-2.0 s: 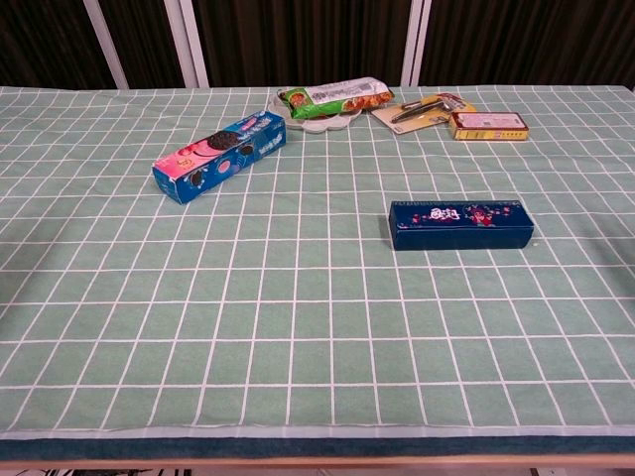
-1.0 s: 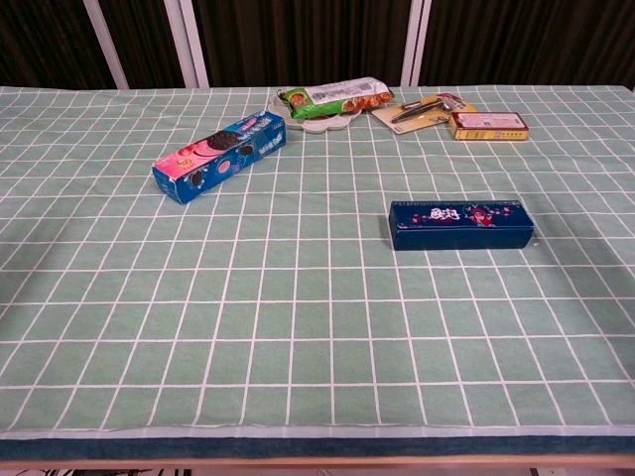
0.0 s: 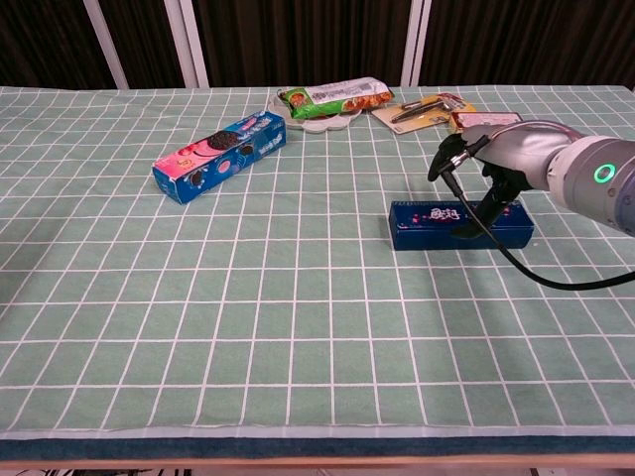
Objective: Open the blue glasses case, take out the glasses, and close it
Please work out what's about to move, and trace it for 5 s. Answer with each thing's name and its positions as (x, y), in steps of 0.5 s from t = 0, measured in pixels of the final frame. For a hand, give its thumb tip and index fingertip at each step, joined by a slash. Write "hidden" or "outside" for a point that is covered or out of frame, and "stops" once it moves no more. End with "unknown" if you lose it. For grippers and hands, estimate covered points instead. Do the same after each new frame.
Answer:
blue glasses case: (460, 225) (460, 225) (460, 225) (460, 225) (460, 226) (460, 224) (459, 219) (455, 213) stops
five-fingered robot hand: (452, 233)/(432, 179) (446, 236)/(428, 189) (432, 234)/(416, 197) (431, 235)/(417, 201) (434, 228)/(417, 203) (431, 214)/(413, 198) (421, 197)/(405, 179) (417, 194)/(400, 169) (438, 215)/(416, 203) (437, 224)/(415, 213) (444, 228)/(418, 218)

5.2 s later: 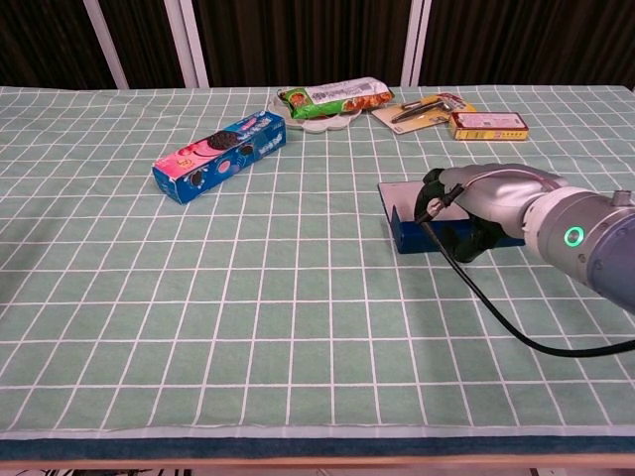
blue glasses case: (454, 216) (438, 225) (444, 235) (456, 248) (475, 255) (493, 262) (493, 262) (498, 264) (515, 270) (533, 273) (541, 269)
round wire-frame glasses: hidden hidden (469, 244) (486, 252) (505, 256) (520, 257) (520, 257) (523, 256) (535, 254) (545, 250) (543, 243)
five-fingered robot hand: (446, 230)/(419, 220) (455, 254)/(429, 245) (485, 255)/(458, 249) (514, 259)/(490, 256) (540, 256)/(519, 253) (561, 257)/(536, 239) (542, 286)/(511, 208) (552, 280)/(524, 203) (579, 268)/(552, 195) (595, 253)/(571, 183) (587, 238)/(565, 173)

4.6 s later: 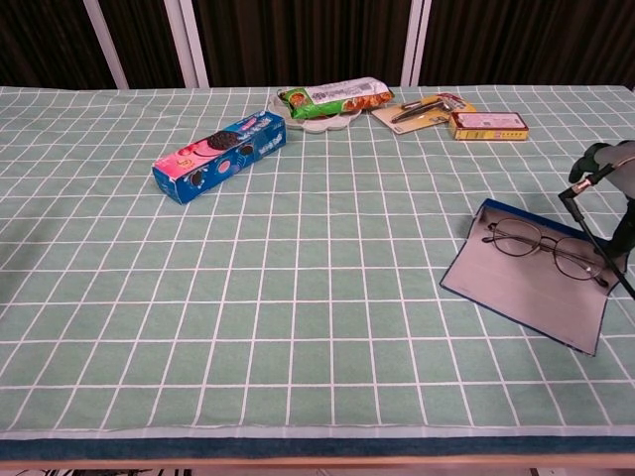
blue glasses case: (536, 273) (543, 268) (546, 262) stops
round wire-frame glasses: (546, 249) (542, 242) (537, 236) (532, 232) stops
five-fingered robot hand: (596, 250)/(573, 180) (585, 236)/(563, 171) (570, 223)/(552, 160) (554, 214)/(541, 164) (546, 210)/(537, 180) (544, 207)/(533, 181) (540, 206)/(530, 182) (534, 211)/(528, 191) (534, 213)/(528, 196) (533, 215)/(528, 200) (531, 216)/(527, 203)

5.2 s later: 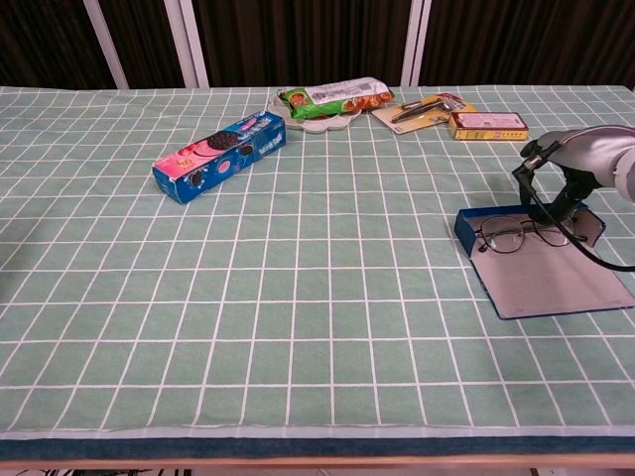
blue glasses case: (544, 260) (544, 260) (532, 250) (513, 236) (498, 227) (487, 214) (488, 201) (484, 194) (487, 194) (490, 205) (486, 213)
round wire-frame glasses: (530, 232) (530, 232) (521, 221) (505, 207) (492, 199) (485, 187) (487, 176) (485, 171) (498, 256) (500, 266) (500, 267)
five-fingered robot hand: (530, 215)/(526, 204) (531, 215)/(526, 205) (522, 204)/(519, 194) (509, 190)/(507, 180) (495, 183)/(493, 172) (487, 171)/(487, 160) (490, 157)/(492, 145) (488, 151)/(491, 137) (492, 151)/(495, 136) (492, 166)/(496, 148) (477, 181)/(485, 145)

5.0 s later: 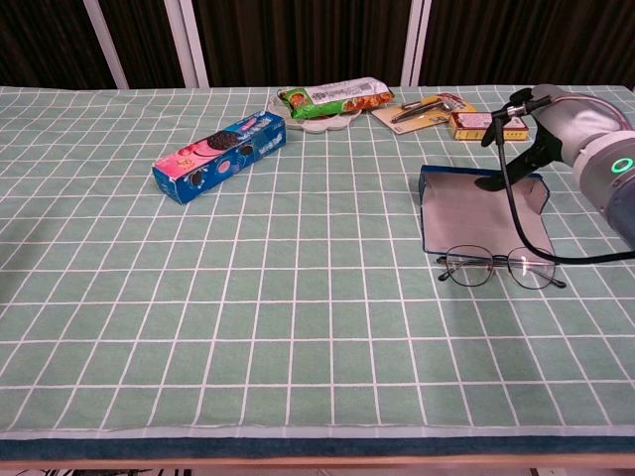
round wire-frame glasses: (500, 267) (500, 267) (500, 267) (500, 267) (500, 267) (501, 267) (507, 262) (499, 245) (452, 233) (377, 238) (344, 257)
five-fingered robot hand: (476, 182)/(484, 145) (488, 227)/(496, 199) (482, 248)/(490, 227) (490, 256)/(498, 237) (493, 259)/(502, 244) (500, 264)/(507, 251) (510, 263)/(509, 256) (505, 249)/(501, 242) (457, 238)/(451, 231) (382, 246)/(375, 240) (351, 267)/(343, 260)

